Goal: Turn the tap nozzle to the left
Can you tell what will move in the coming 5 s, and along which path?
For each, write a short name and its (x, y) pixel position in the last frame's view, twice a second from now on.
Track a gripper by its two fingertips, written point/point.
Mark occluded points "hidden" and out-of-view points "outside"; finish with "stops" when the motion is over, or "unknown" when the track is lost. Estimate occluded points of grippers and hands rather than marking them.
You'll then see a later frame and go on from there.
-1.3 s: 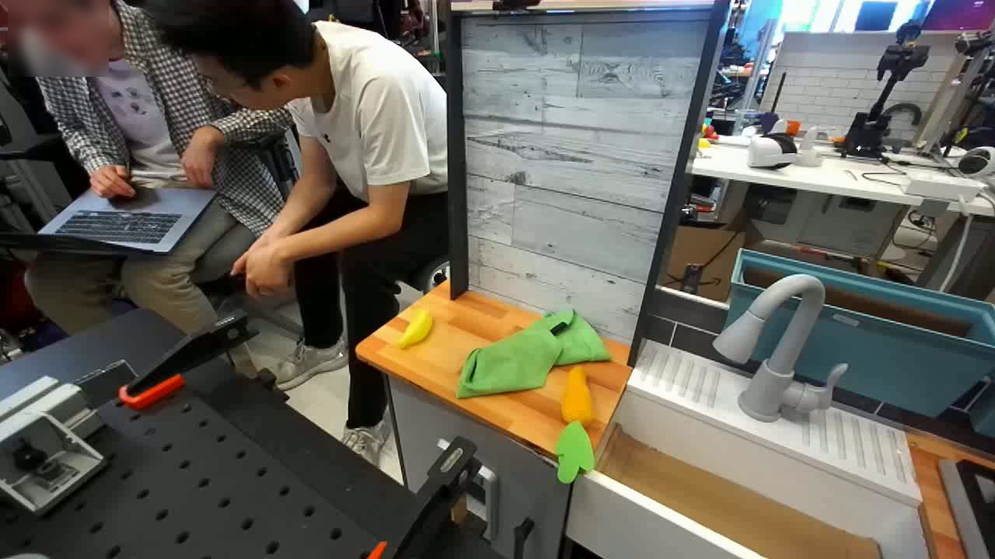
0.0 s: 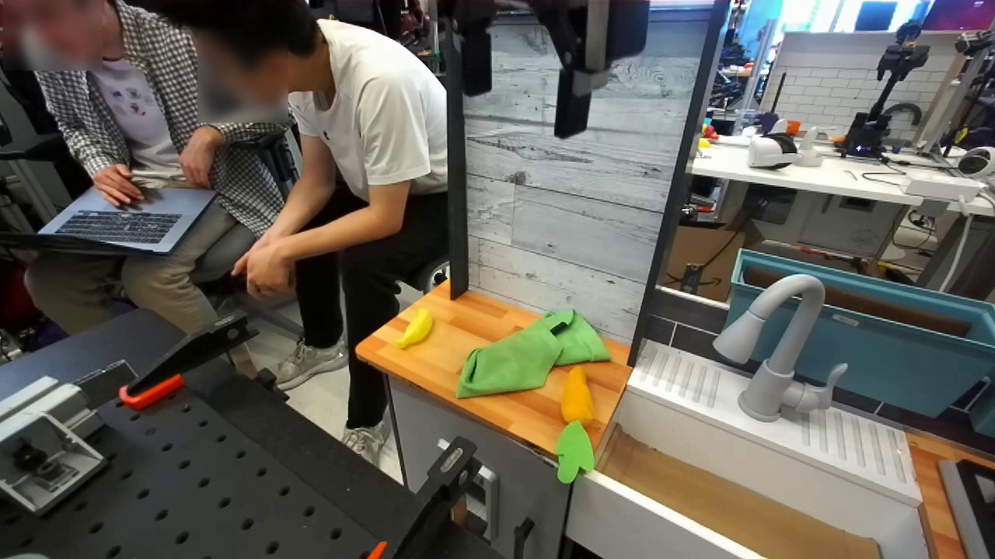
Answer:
gripper: (566, 133)/(481, 94) (666, 233)/(584, 183) (761, 289)/(681, 230) (803, 330)/(738, 266) (802, 336)/(754, 276) (777, 330)/(756, 300) (756, 323)/(752, 317) (757, 323)/(745, 307) (763, 341)/(729, 295) (782, 362)/(742, 314) (765, 340)/(748, 320)

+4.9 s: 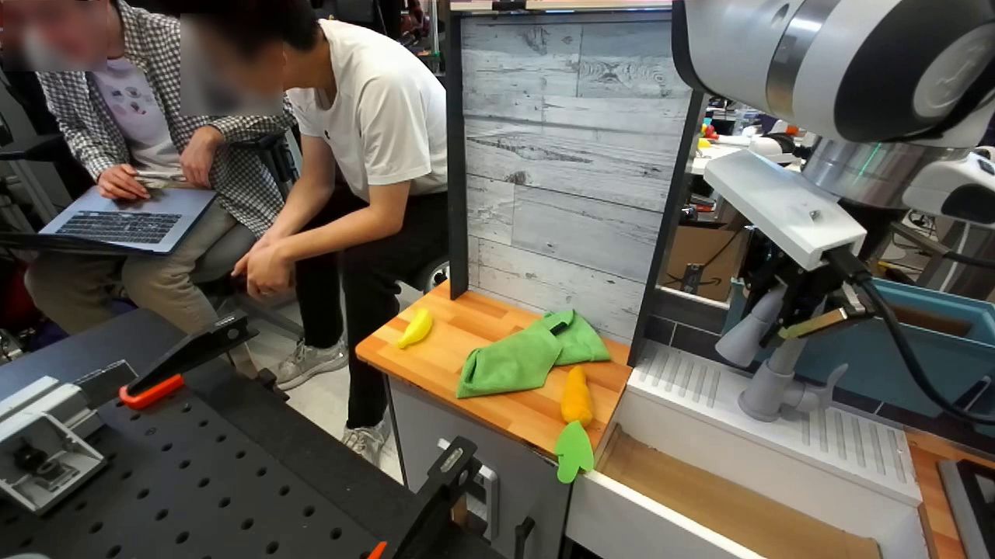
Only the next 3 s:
gripper: (768, 344)/(748, 320) (763, 338)/(745, 319) (746, 324)/(731, 306) (689, 260)/(682, 244) (702, 258)/(689, 223) (712, 284)/(687, 232) (741, 302)/(700, 242)

